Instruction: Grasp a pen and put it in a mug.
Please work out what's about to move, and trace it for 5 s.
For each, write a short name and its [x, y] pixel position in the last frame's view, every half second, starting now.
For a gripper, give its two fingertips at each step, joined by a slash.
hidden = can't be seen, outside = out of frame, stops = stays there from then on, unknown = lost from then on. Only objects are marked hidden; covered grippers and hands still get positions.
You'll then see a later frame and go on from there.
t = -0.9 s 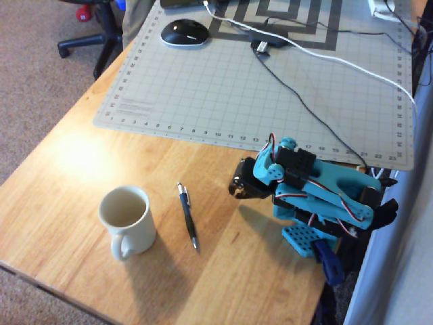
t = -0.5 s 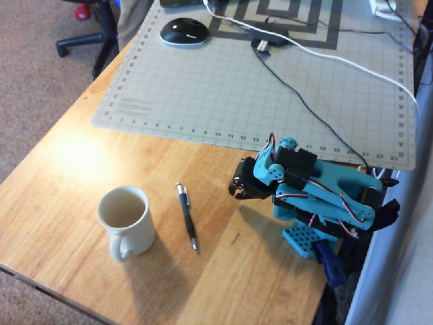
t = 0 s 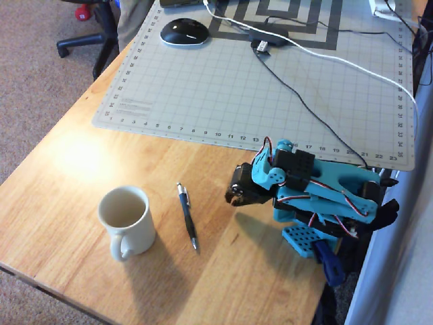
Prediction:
black and blue pen: [188, 216] [188, 216] [188, 216] [188, 216] [188, 216] [196, 216] [174, 196] [157, 161] [124, 160] [110, 176] [115, 203]
gripper: [232, 202]/[230, 202] [231, 217]/[212, 217] [205, 224]/[191, 226] [196, 224]/[183, 226] [200, 220]/[187, 221] [200, 220]/[196, 220] [172, 205]/[168, 205] [158, 160]/[157, 162] [121, 162]/[122, 166] [103, 168]/[103, 173] [113, 206]/[114, 211]

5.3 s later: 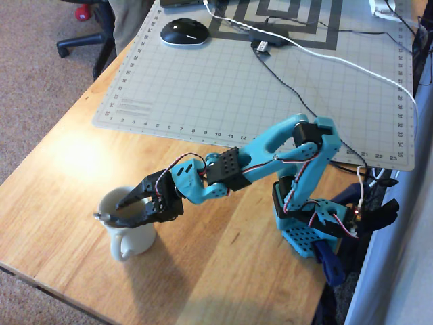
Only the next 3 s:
gripper: [115, 211]/[116, 219] [118, 172]/[114, 194] [147, 147]/[137, 143] [179, 160]/[179, 160] [225, 189]/[225, 189] [232, 200]/[232, 200] [232, 200]/[232, 200]

